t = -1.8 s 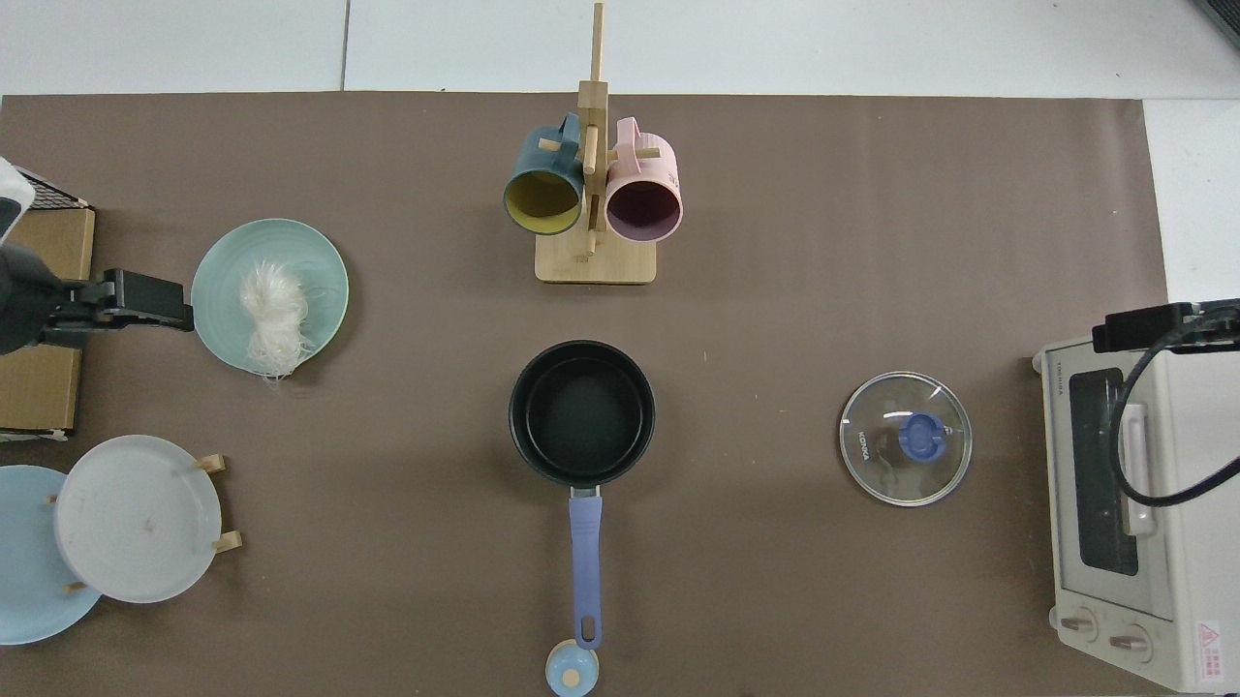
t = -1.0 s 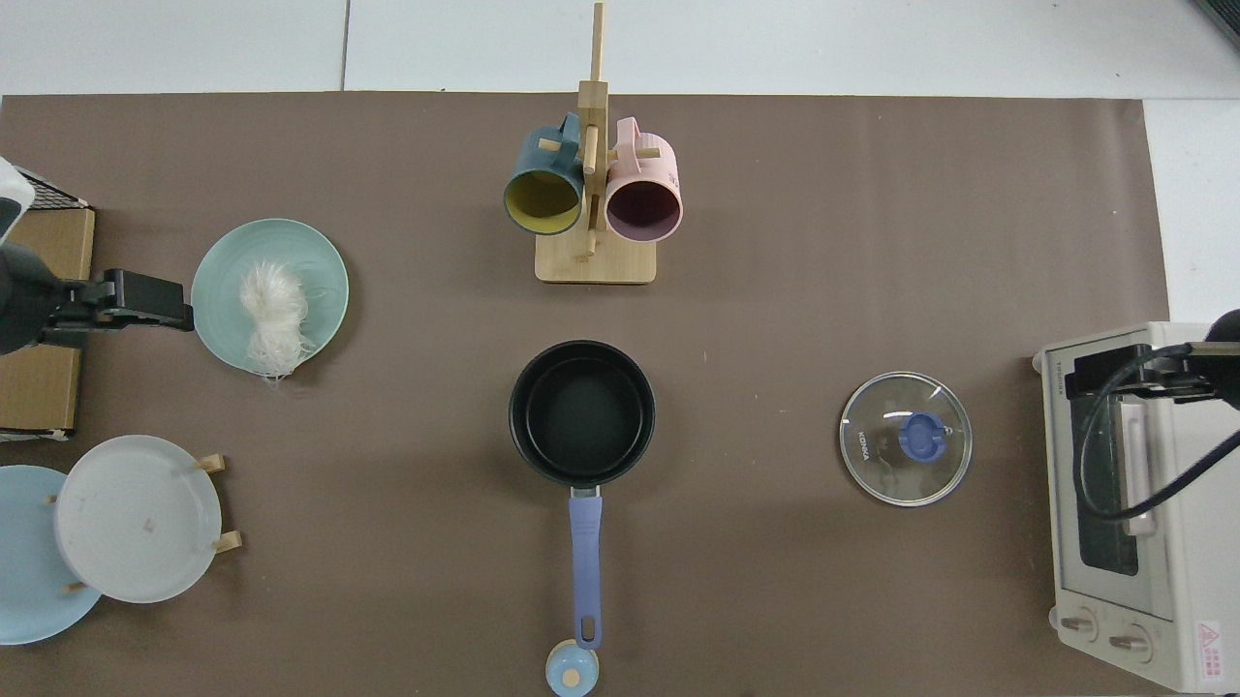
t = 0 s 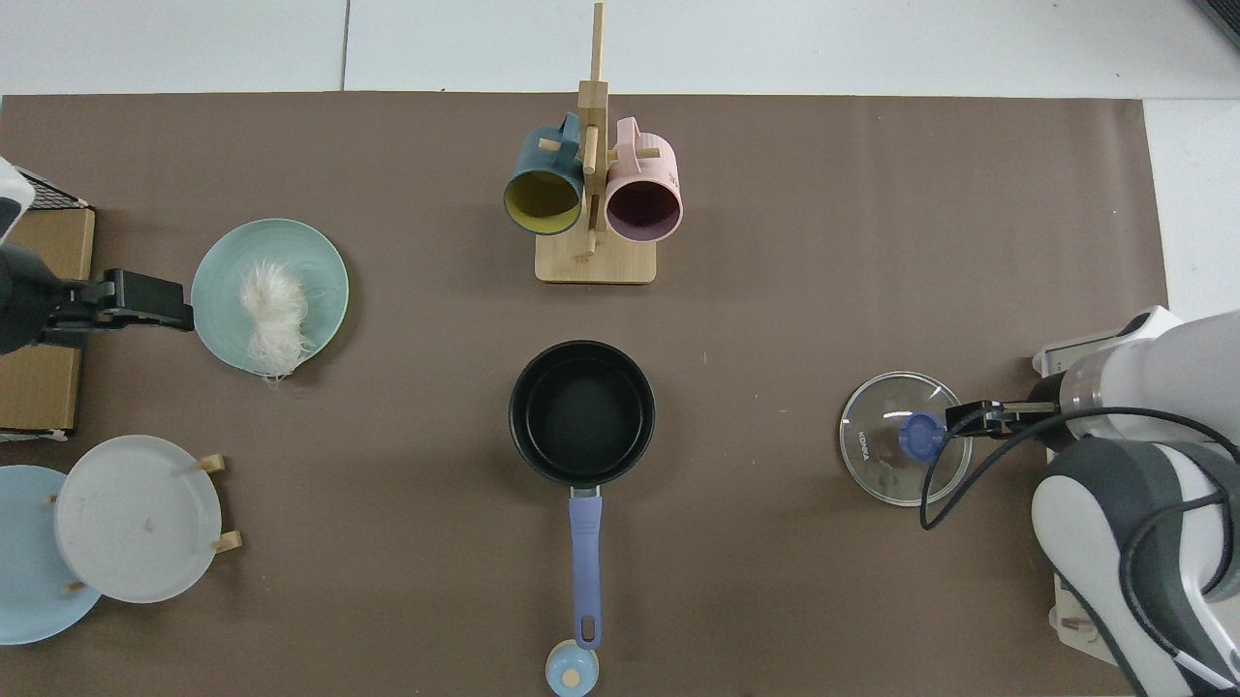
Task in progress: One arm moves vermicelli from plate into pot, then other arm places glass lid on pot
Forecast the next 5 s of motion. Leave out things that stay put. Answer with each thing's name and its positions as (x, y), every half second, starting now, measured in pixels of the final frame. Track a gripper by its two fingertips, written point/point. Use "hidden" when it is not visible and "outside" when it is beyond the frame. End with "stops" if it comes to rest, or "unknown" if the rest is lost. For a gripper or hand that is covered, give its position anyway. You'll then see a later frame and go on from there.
glass lid with blue knob: (905, 440) (905, 440) (905, 440) (905, 440) (906, 440) (909, 439) (922, 429) (954, 418) (996, 412) (1037, 422) (1078, 401)
robot's left gripper: (184, 319)/(82, 335) (184, 319)/(82, 335) (184, 319)/(82, 335) (184, 319)/(82, 335) (184, 319)/(82, 335) (184, 319)/(82, 335) (184, 319)/(82, 335) (199, 322)/(97, 335) (161, 281)/(77, 306) (259, 261)/(193, 291) (273, 255)/(208, 286)
robot's right gripper: (1039, 432)/(959, 429) (1002, 436)/(927, 432) (960, 432)/(890, 428) (952, 437)/(883, 433) (947, 443)/(882, 442) (937, 441)/(900, 443) (950, 430)/(911, 431) (985, 417)/(942, 418) (1036, 410)/(988, 412) (1078, 425)/(1027, 426) (1139, 402)/(1084, 405)

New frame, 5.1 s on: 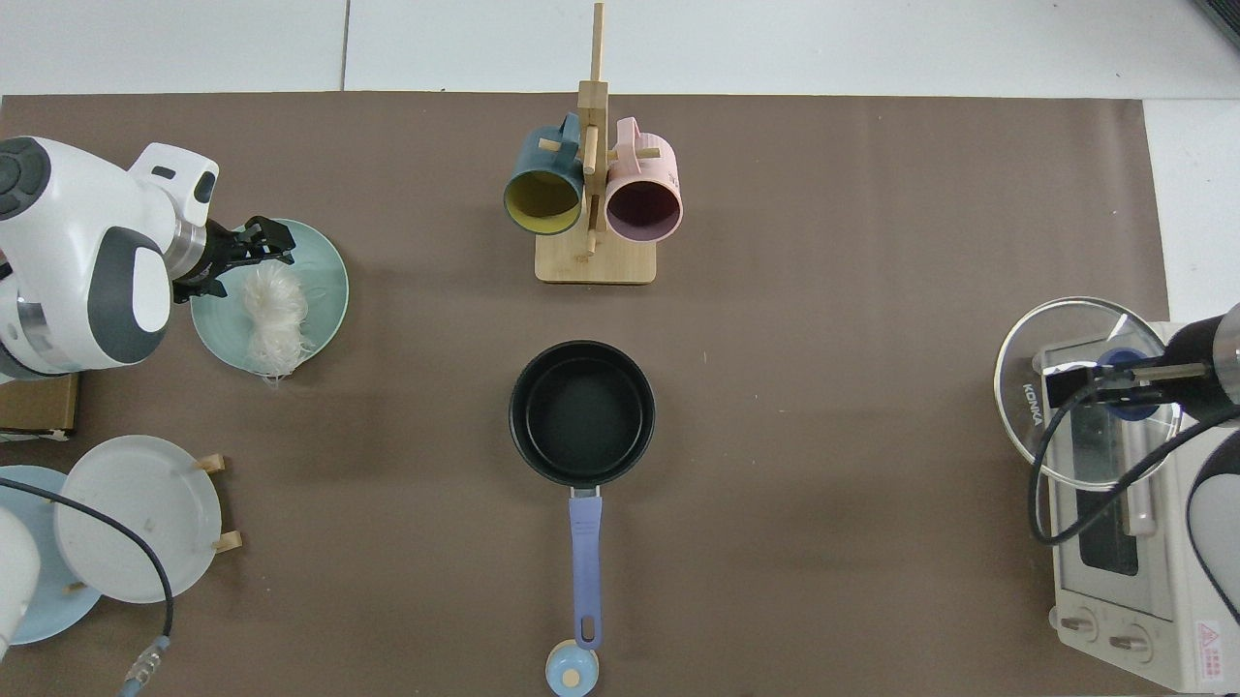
white vermicelli bundle: (275, 318) (276, 319) (300, 319) (379, 346) (520, 418) (571, 444) (579, 433) (588, 415) stops
glass lid with blue knob: (1089, 393) (1081, 368) (1075, 365) (1070, 364) (1068, 364) (1068, 364) (1068, 364) (1060, 368) (1029, 371) (892, 397) (753, 419)
robot's left gripper: (285, 257)/(222, 288) (300, 275)/(249, 298) (285, 283)/(257, 296) (383, 280)/(351, 294) (546, 367)/(512, 376) (592, 385)/(560, 394) (596, 380)/(566, 388) (597, 371)/(554, 383) (495, 305)/(419, 336) (345, 293)/(259, 328) (178, 313)/(82, 344)
robot's right gripper: (1137, 394)/(1082, 396) (1127, 366)/(1073, 368) (1124, 361)/(1070, 363) (1117, 361)/(1063, 364) (1115, 361)/(1062, 364) (1116, 361)/(1062, 364) (1117, 361)/(1063, 364) (1106, 368)/(1053, 371) (1090, 367)/(1037, 371) (932, 388)/(881, 396) (770, 431)/(720, 431)

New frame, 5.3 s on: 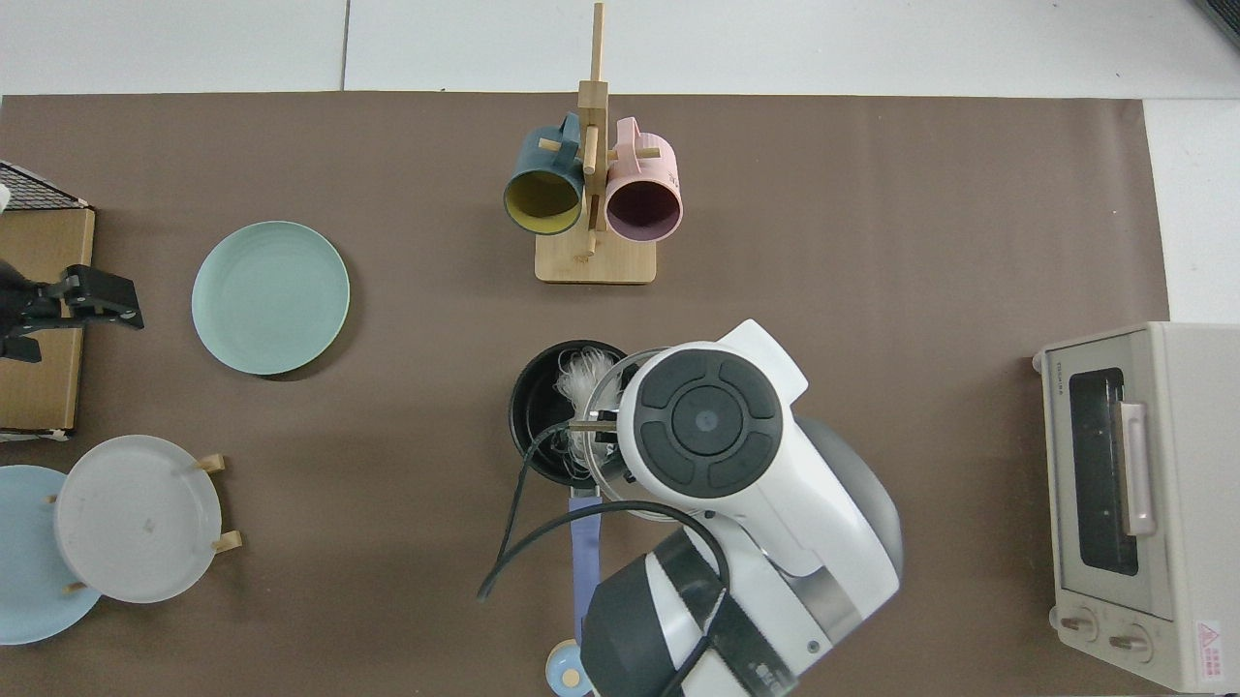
glass lid with blue knob: (670, 430) (611, 423) hidden hidden hidden hidden hidden hidden (585, 416) stops
robot's left gripper: (131, 320)/(36, 351) (124, 323)/(29, 351) (116, 323)/(22, 352) (125, 316)/(31, 346) (149, 313)/(52, 338) (158, 311)/(59, 334) (168, 309)/(68, 331) stops
robot's right gripper: (703, 434)/(657, 429) (645, 429)/(602, 421) (636, 429)/(595, 419) (613, 400)/(572, 390) (601, 398)/(561, 387) (605, 406)/(566, 396) (609, 409)/(570, 400) stops

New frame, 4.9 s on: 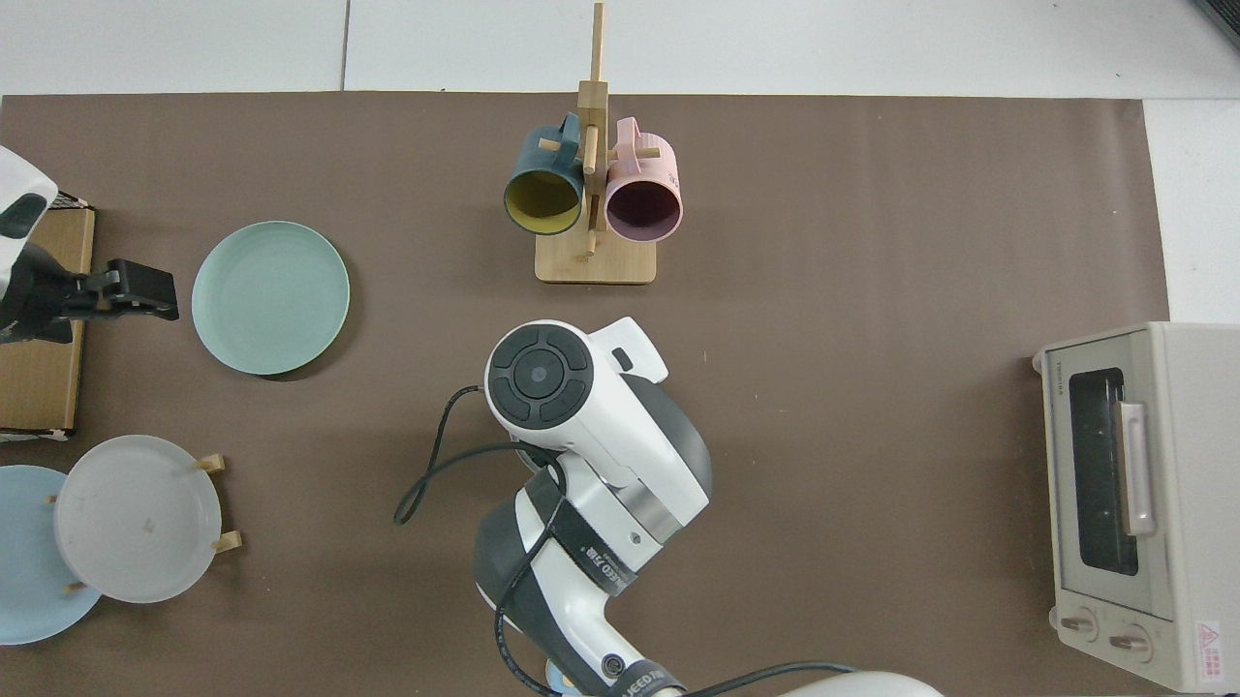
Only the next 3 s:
robot's right gripper: (609, 416)/(570, 408) (609, 417)/(573, 410) (630, 418)/(555, 401) (661, 402)/(579, 386) (820, 340)/(726, 338) (1033, 309)/(925, 323) (1172, 368)/(1062, 378)

